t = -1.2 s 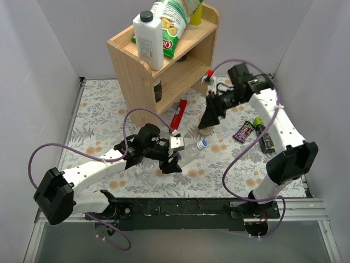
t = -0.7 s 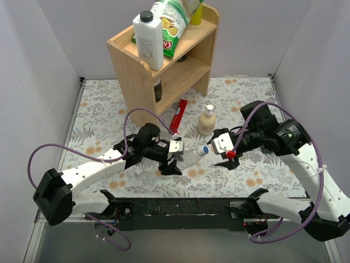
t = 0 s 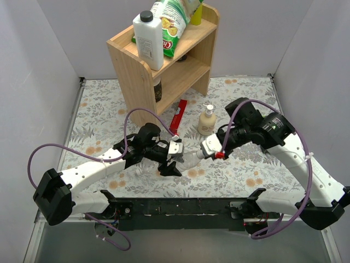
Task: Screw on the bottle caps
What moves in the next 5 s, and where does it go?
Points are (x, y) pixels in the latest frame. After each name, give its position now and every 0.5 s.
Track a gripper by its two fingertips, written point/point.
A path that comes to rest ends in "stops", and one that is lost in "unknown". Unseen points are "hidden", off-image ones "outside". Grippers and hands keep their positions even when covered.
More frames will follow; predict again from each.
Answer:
clear plastic bottle with blue cap: (188, 160) (188, 155) (188, 156) (188, 156) (187, 155) (199, 152) (217, 148) stops
robot's left gripper: (184, 163)/(182, 175) (181, 160)/(182, 171) (184, 161)/(183, 173) (184, 161)/(183, 173) (183, 161)/(183, 172) (182, 145)/(186, 165) (190, 126)/(195, 147) (188, 127)/(194, 147) (188, 128)/(194, 148) (188, 127)/(195, 147) (148, 67)/(167, 84)
robot's right gripper: (202, 154)/(201, 151) (195, 134)/(198, 127) (208, 158)/(202, 138) (200, 152)/(198, 145) (197, 148)/(196, 142) (210, 145)/(209, 138) (222, 141)/(223, 135) (220, 141)/(221, 135) (219, 141)/(221, 132) (215, 137)/(220, 121) (194, 125)/(196, 104)

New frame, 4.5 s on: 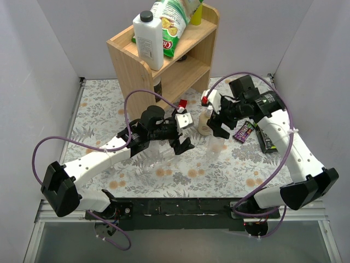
clear plastic bottle with blue cap: (161, 160) (161, 160) hidden (161, 160) (161, 160) (160, 161) (176, 158) (170, 168) (164, 170) (167, 177) (169, 178)
robot's left gripper: (188, 126)/(195, 146) (140, 61)/(160, 77) (82, 59)/(110, 65) (77, 75)/(106, 81) (78, 81)/(107, 88) (84, 80)/(111, 87) (97, 66)/(120, 76) (94, 63)/(118, 75) (90, 71)/(114, 82) (91, 78)/(114, 88) (93, 80)/(115, 90)
robot's right gripper: (214, 134)/(220, 117) (188, 128)/(189, 107) (141, 179)/(134, 165) (139, 182)/(132, 169) (141, 176)/(135, 164) (143, 177)/(140, 171) (157, 156)/(155, 149) (161, 164)/(160, 157) (160, 162)/(159, 155) (162, 171)/(160, 163) (163, 173)/(161, 165)

